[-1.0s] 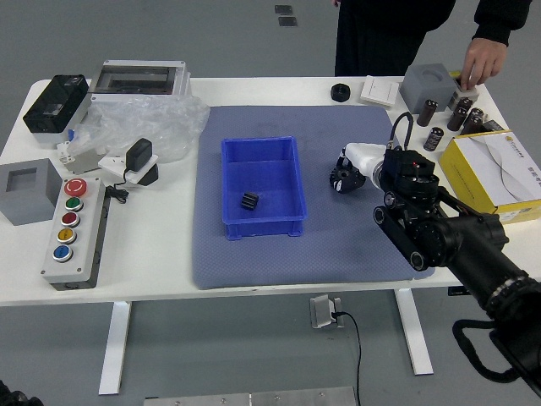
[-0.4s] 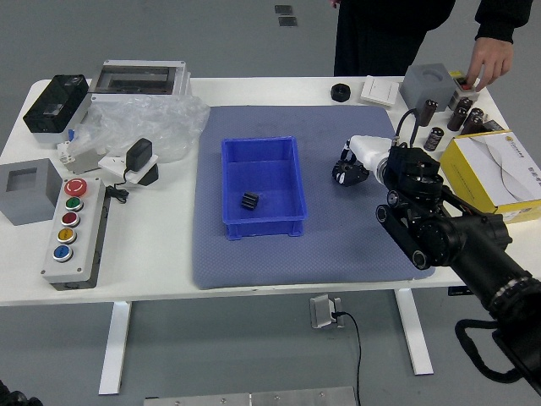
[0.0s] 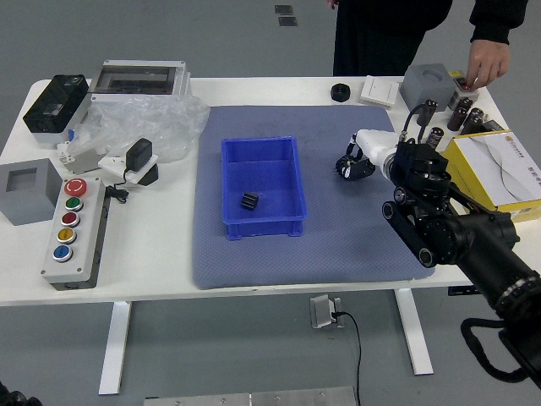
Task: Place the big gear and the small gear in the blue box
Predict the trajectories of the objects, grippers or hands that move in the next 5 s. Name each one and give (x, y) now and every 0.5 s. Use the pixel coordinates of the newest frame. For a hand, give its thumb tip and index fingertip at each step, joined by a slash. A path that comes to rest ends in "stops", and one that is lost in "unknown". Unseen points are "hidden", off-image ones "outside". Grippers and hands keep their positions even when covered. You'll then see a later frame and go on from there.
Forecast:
big black gear: (347, 167) (350, 167) (354, 159) (348, 168) (336, 167) stops
white five-fingered robot hand: (344, 174)/(347, 157) (346, 174)/(349, 158) (352, 166)/(355, 148) (351, 152)/(354, 138) (354, 150)/(355, 144) (345, 174)/(349, 138) (336, 178)/(342, 140) (334, 177)/(342, 142) (337, 179)/(346, 147) (334, 180)/(344, 150) (333, 182)/(342, 155)
human hand on the left: (336, 4)/(332, 9) (336, 5)/(330, 11) (338, 6)/(334, 12) (338, 7)/(333, 13) (336, 7)/(331, 13) (331, 9)/(321, 16) (325, 26)/(315, 35) (317, 42)/(308, 50) (310, 48)/(301, 56) (314, 47)/(305, 54) (311, 44)/(302, 52)
human hand on the right: (467, 85)/(473, 89) (467, 86)/(471, 89) (467, 86)/(470, 89) (465, 85)/(468, 88) (459, 79)/(465, 88) stops

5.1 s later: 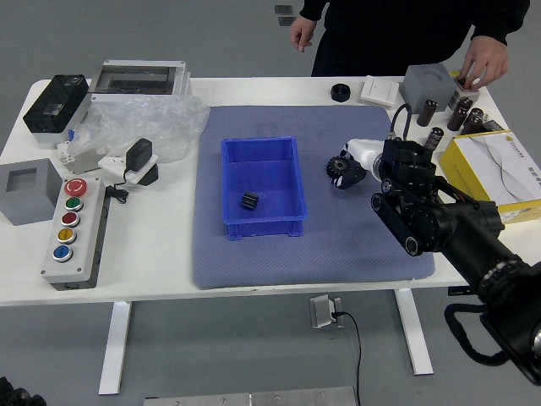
big black gear: (338, 167) (338, 167) (339, 165) (330, 155) (329, 142) (333, 129) (319, 130) (294, 147) (272, 161) (270, 174) (286, 213)
white five-fingered robot hand: (333, 183)/(341, 156) (339, 179)/(346, 158) (340, 176)/(347, 156) (333, 166)/(338, 145) (333, 154)/(337, 131) (337, 142)/(342, 118) (324, 144)/(326, 118) (301, 161)/(300, 133) (281, 177)/(277, 146) (280, 188)/(276, 158) (275, 181)/(276, 132)

